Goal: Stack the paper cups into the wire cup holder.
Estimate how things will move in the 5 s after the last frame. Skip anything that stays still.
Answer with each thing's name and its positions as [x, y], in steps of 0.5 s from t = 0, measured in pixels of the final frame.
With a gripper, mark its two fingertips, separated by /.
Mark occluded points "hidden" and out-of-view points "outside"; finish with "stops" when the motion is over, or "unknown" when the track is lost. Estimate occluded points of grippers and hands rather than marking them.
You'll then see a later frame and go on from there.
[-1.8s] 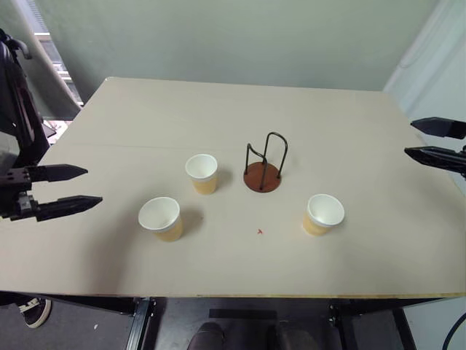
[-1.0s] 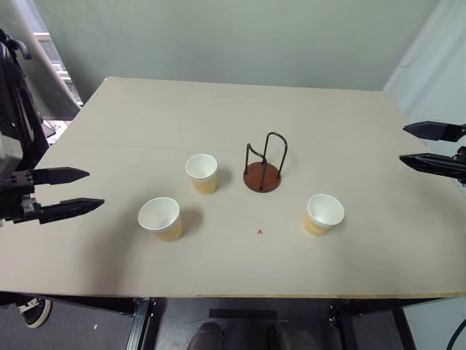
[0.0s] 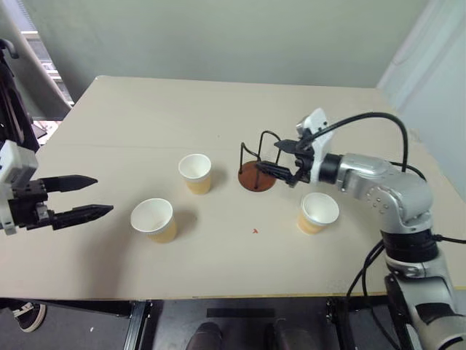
wire cup holder with wooden base: [258, 166] [258, 166] [258, 165] [253, 193] [250, 215] [250, 220] [251, 224] stops
left gripper: [98, 181]/[114, 207] [99, 185]/[116, 211] [98, 187]/[115, 213] [99, 184]/[116, 211] [118, 188]/[130, 219] [146, 198]/[152, 237] [164, 203]/[165, 246] [168, 198]/[169, 241] [173, 195]/[173, 237] [171, 193]/[172, 236] [170, 192]/[171, 234]
right gripper: [274, 144]/[255, 165] [265, 148]/[249, 161] [257, 151]/[249, 157] [256, 186]/[255, 191] [259, 214]/[260, 220] [261, 223]/[263, 229] [265, 220]/[269, 231] [281, 176]/[292, 211] [308, 173]/[316, 209] [316, 189]/[316, 217] [324, 205]/[315, 224]

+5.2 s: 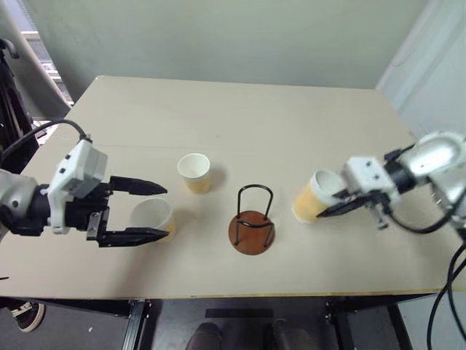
wire cup holder with wooden base: [253, 224] [255, 224] [256, 225] [263, 225] stops
yellow paper cup: [320, 196] [278, 185] [257, 211] [263, 217] [259, 217] [260, 217] stops
yellow paper cup: [195, 173] [199, 173] [199, 173] [208, 171] [203, 172] [205, 173] [215, 170] [263, 141] [267, 182] [262, 194] [263, 202]
yellow paper cup: [154, 219] [157, 218] [158, 218] [166, 214] [162, 216] [163, 217] [164, 217] stops
left gripper: [167, 191]/[170, 233] [167, 192]/[170, 233] [165, 191]/[169, 232] [165, 162]/[173, 201] [194, 160]/[196, 194] [205, 174]/[204, 193] [213, 173]/[214, 178] [250, 146]/[252, 154] [258, 185]/[259, 192] [256, 200]/[255, 206] [258, 200]/[250, 214]
right gripper: [332, 195]/[316, 217] [292, 184]/[280, 207] [271, 200]/[279, 221] [304, 171]/[317, 207] [364, 132]/[375, 183] [374, 131]/[381, 182] [377, 128]/[383, 179] [379, 129]/[384, 178] [386, 133]/[387, 181] [383, 138]/[382, 186] [381, 141]/[381, 188]

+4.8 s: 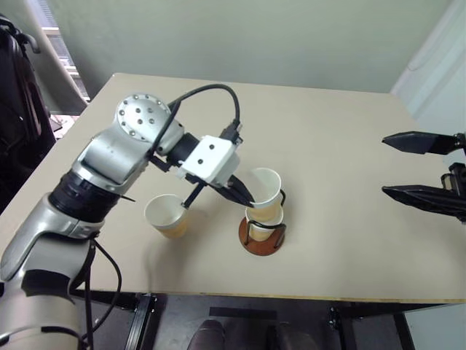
yellow paper cup: [262, 195] [264, 214] stops
yellow paper cup: [167, 216] [167, 216] [164, 217] [162, 218] [163, 217] [186, 189] [276, 166] [262, 192] [263, 198] [263, 204] [262, 209]
left gripper: [255, 202]/[254, 208] [263, 196]/[243, 224] [206, 202]/[193, 238] [172, 212]/[164, 247] [171, 221]/[168, 240] [188, 192]/[190, 198] [267, 169]/[269, 181] [258, 199]/[258, 207] [248, 166]/[250, 185] [238, 133]/[243, 164] [173, 85]/[198, 114]
right gripper: [382, 141]/[382, 188] [381, 141]/[380, 188] [371, 140]/[373, 186] [365, 140]/[368, 184] [363, 142]/[365, 187] [362, 144]/[364, 188] [363, 139]/[365, 184] [370, 142]/[368, 187] [369, 141]/[366, 185] [367, 140]/[364, 183] [367, 139]/[361, 177]

